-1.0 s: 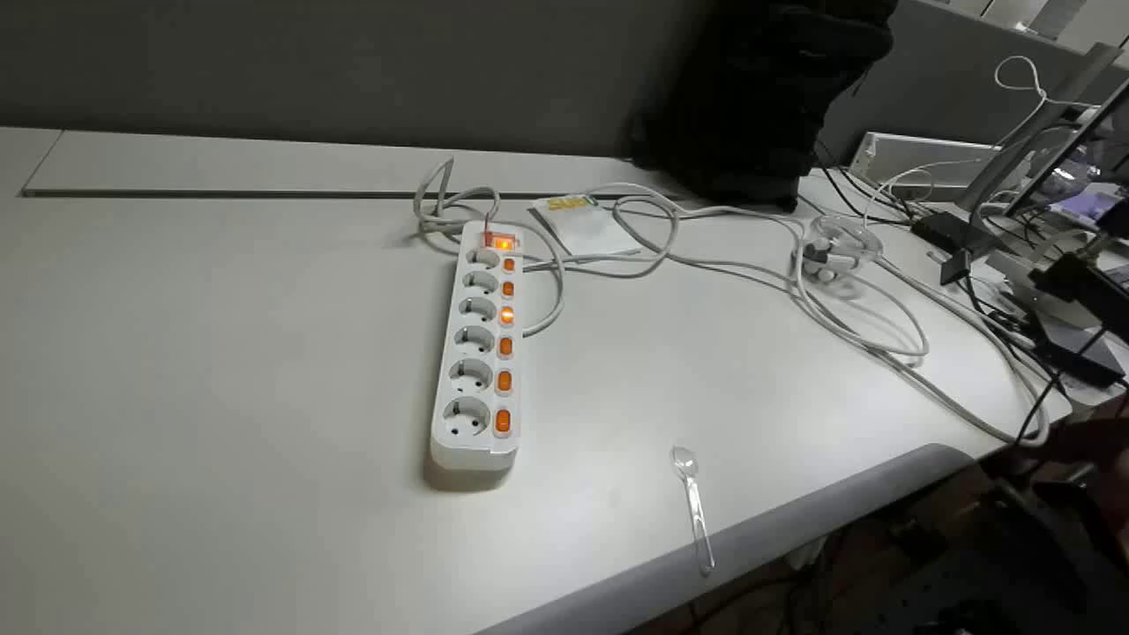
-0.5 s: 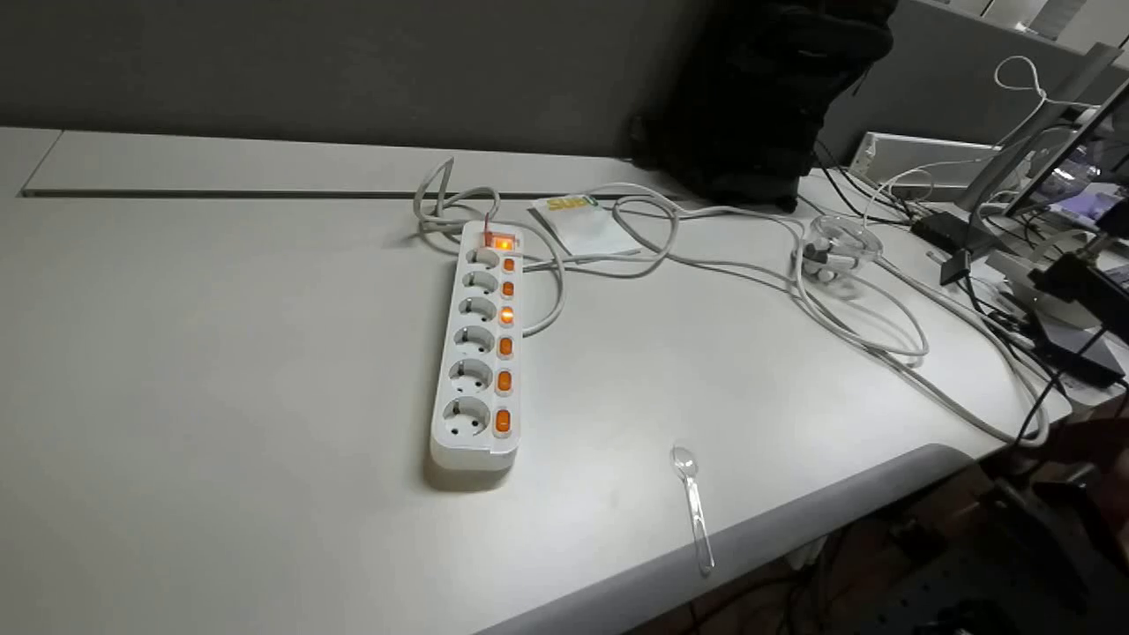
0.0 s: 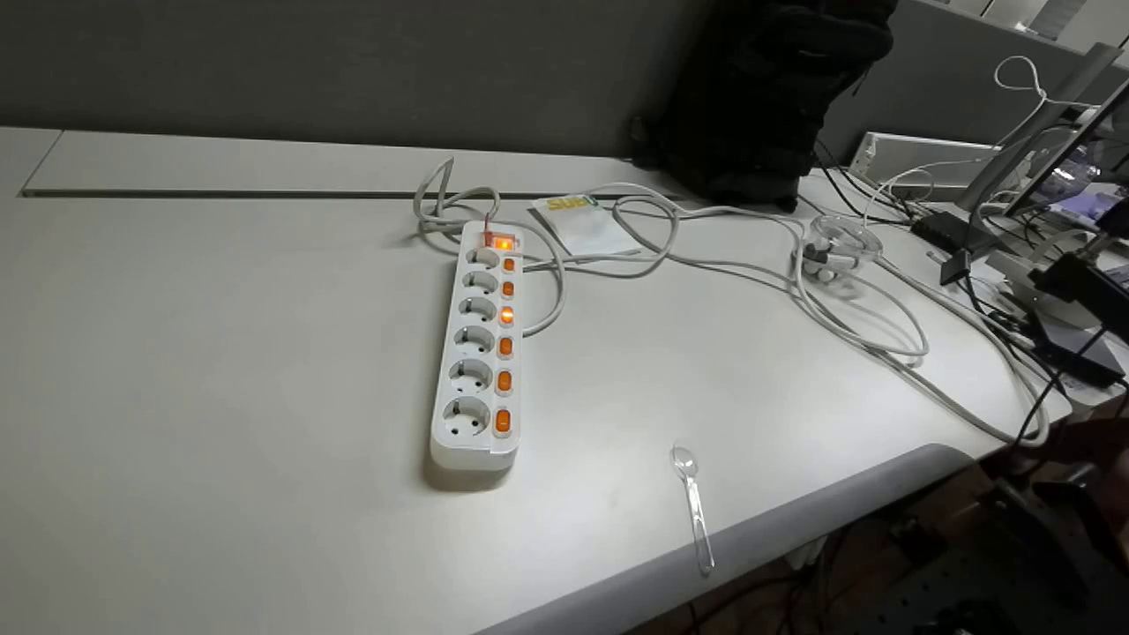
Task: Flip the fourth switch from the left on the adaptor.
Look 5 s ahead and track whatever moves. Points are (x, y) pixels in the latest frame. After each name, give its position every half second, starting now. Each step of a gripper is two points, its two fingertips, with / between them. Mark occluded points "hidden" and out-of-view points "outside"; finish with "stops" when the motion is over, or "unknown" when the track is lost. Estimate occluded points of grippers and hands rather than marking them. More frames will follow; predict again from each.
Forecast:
gripper: outside outside (907, 63)/(873, 50) (803, 155)/(802, 154) (718, 213)/(717, 212) (721, 211)/(720, 211) (684, 211)/(683, 211) (610, 236)/(609, 236) (557, 248)/(556, 247) (542, 253)/(541, 253) (539, 273)/(538, 272)

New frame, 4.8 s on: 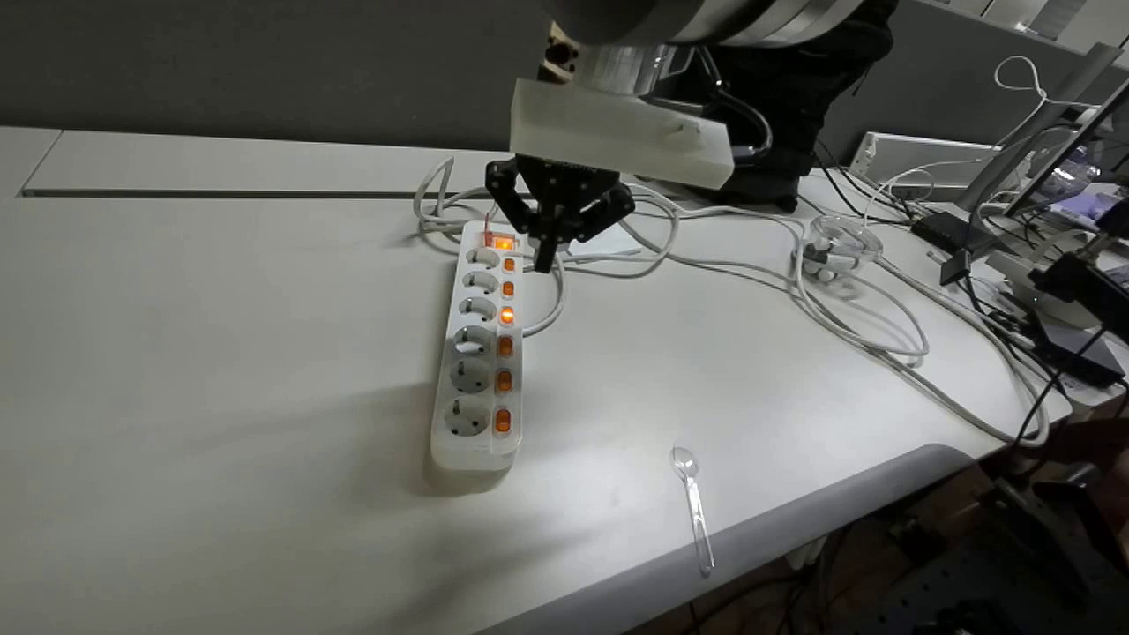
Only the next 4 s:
gripper: (541, 265)/(540, 265) (535, 281)/(534, 280) (527, 296)/(526, 296) (526, 309)/(526, 308) (510, 302)/(509, 301) stops

